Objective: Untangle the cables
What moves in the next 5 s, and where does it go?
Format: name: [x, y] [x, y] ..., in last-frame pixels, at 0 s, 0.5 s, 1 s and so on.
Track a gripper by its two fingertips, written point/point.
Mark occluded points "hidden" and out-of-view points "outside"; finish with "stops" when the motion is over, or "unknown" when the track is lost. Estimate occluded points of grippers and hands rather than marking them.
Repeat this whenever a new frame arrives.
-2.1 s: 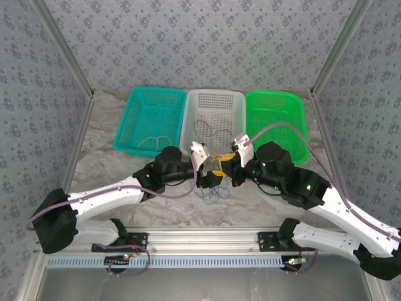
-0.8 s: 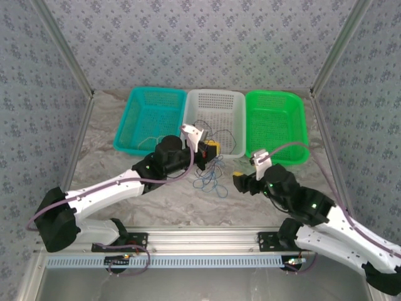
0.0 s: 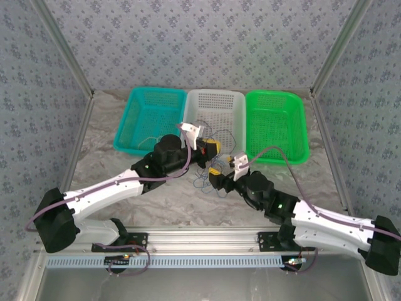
black cable: [209, 162] [210, 162] [210, 153] [210, 145] [205, 131] [180, 105] [177, 91] [190, 89] [200, 89] [209, 89] [204, 109]
blue cable: [213, 176] [213, 177] [214, 180] [214, 184] [215, 187] stops
black cable: [209, 177] [209, 179] [210, 185] [211, 191] [212, 196] stops
robot's left gripper: [219, 144]/[219, 144] [223, 147]/[223, 147] [221, 146]/[221, 146] [216, 127]/[216, 127] [203, 102]/[203, 102] [175, 67]/[175, 67] [184, 38]/[184, 38] [197, 33]/[197, 33] [210, 51]/[210, 51] [211, 48]/[211, 48] [217, 71]/[217, 71]
robot's right gripper: [211, 168]/[227, 159] [208, 159]/[224, 150] [210, 153]/[220, 149] [221, 179]/[229, 176] [227, 188]/[235, 186] [230, 192]/[238, 190] [230, 192]/[238, 190] [231, 189]/[243, 188] [237, 190]/[249, 189] stops

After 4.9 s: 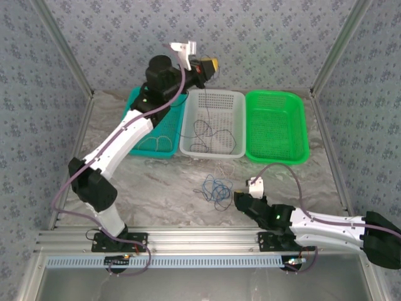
black cable: [204, 105] [206, 123] [207, 127] [206, 129] [206, 131] [206, 131] [205, 132] [206, 134] stops
robot's left gripper: [215, 61]/[215, 61] [217, 83]/[219, 83] [203, 100]/[220, 99] [193, 108]/[213, 110] [192, 118]/[211, 120] [193, 119]/[212, 122] [195, 121]/[214, 123] [193, 124]/[212, 127] [187, 136]/[207, 141] [179, 138]/[199, 144] [174, 152]/[194, 156]
robot's right gripper: [238, 192]/[251, 190] [238, 192]/[251, 190] [234, 186]/[247, 184] [227, 180]/[239, 178] [229, 151]/[241, 148] [213, 140]/[224, 133] [213, 133]/[220, 128] [219, 128]/[220, 128] [216, 121]/[222, 116] [219, 135]/[234, 127] [229, 181]/[240, 176]

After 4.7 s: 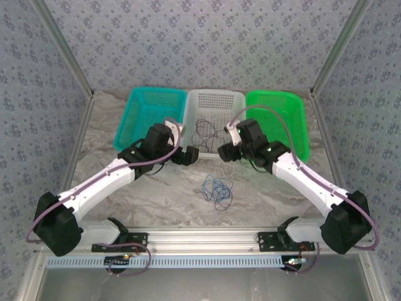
blue cable: [218, 187] [218, 187] [217, 187] [219, 182] [222, 176] [222, 175] [221, 175] [221, 172] [221, 170] [219, 166] [217, 159]
robot's left gripper: [176, 145]/[196, 151] [174, 152]/[194, 156] [174, 153]/[193, 157] [174, 152]/[193, 156] [196, 156]/[210, 167] [212, 172]/[220, 182] [221, 172]/[223, 174] [223, 165]/[223, 165] [220, 152]/[220, 152] [220, 149]/[220, 149] [217, 137]/[217, 137]
robot's right gripper: [221, 150]/[235, 143] [230, 182]/[241, 178] [228, 179]/[233, 178] [231, 170]/[232, 170] [234, 170]/[234, 170] [232, 170]/[232, 170] [231, 169]/[231, 169] [230, 172]/[237, 173] [230, 177]/[247, 173] [221, 176]/[241, 167] [225, 172]/[239, 169]

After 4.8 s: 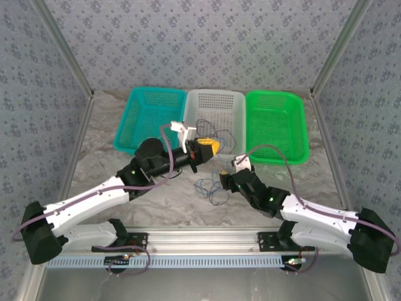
blue cable: [218, 164] [216, 153] [215, 142] [209, 136] [202, 130] [202, 129] [202, 128] [186, 125] [166, 120] [154, 117] [156, 115]
black cable: [211, 193] [211, 192] [210, 191] [206, 192] [201, 194] [201, 194] [201, 195] [201, 194] [202, 193] [204, 194] [205, 197]
robot's left gripper: [218, 144]/[218, 144] [214, 126]/[214, 126] [200, 107]/[200, 107] [179, 91]/[179, 91] [185, 87]/[185, 87] [193, 87]/[193, 87] [193, 87]/[193, 87] [158, 75]/[158, 75] [112, 74]/[112, 74] [97, 69]/[97, 69] [68, 61]/[68, 61]
robot's right gripper: [224, 172]/[241, 167] [227, 174]/[240, 173] [229, 177]/[242, 176] [237, 181]/[250, 181] [220, 186]/[240, 178] [199, 176]/[220, 164] [190, 160]/[208, 150] [192, 166]/[203, 160] [203, 176]/[211, 173] [213, 186]/[218, 184] [207, 189]/[221, 184]

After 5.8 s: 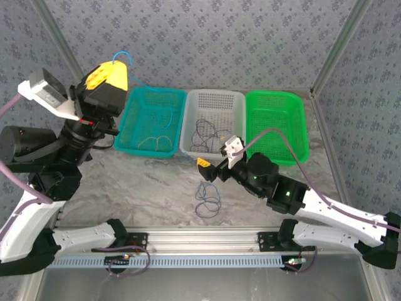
blue cable: [158, 112] [166, 117] [175, 111] [203, 122] [261, 101] [275, 115] [272, 129] [268, 139] stops
robot's left gripper: [127, 63]/[127, 63] [155, 65]/[155, 65] [152, 61]/[152, 61] [141, 65]/[152, 68] [157, 86]/[174, 82] [158, 120]/[174, 116] [152, 144]/[168, 139] [156, 159]/[174, 155] [174, 177]/[188, 179] [183, 180]/[197, 183] [182, 177]/[196, 179]
robot's right gripper: [200, 158]/[221, 141] [180, 153]/[196, 128] [175, 134]/[182, 123] [208, 115]/[209, 115] [263, 79]/[263, 79] [271, 96]/[272, 96] [263, 114]/[280, 115] [258, 117]/[279, 118] [234, 155]/[254, 152] [227, 169]/[244, 165] [224, 182]/[238, 177]

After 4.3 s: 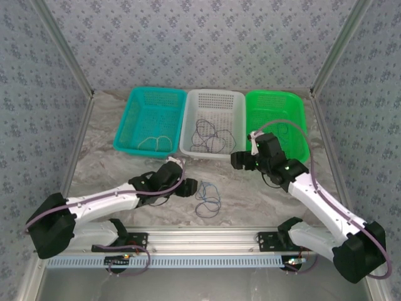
robot's left gripper: [181, 181]/[195, 184] [183, 180]/[197, 182] [179, 177]/[193, 178] [176, 175]/[190, 177] [193, 173]/[205, 178] [204, 172]/[214, 178] [211, 173]/[211, 173] [211, 173]/[211, 173] [211, 172]/[211, 172] [213, 173]/[213, 173] [211, 172]/[215, 175]
robot's right gripper: [234, 157]/[252, 155] [224, 181]/[239, 175] [225, 181]/[232, 178] [228, 174]/[229, 174] [231, 170]/[231, 170] [228, 173]/[228, 172] [227, 174]/[228, 174] [226, 177]/[234, 173] [225, 176]/[240, 169] [221, 171]/[236, 164] [230, 163]/[231, 162]

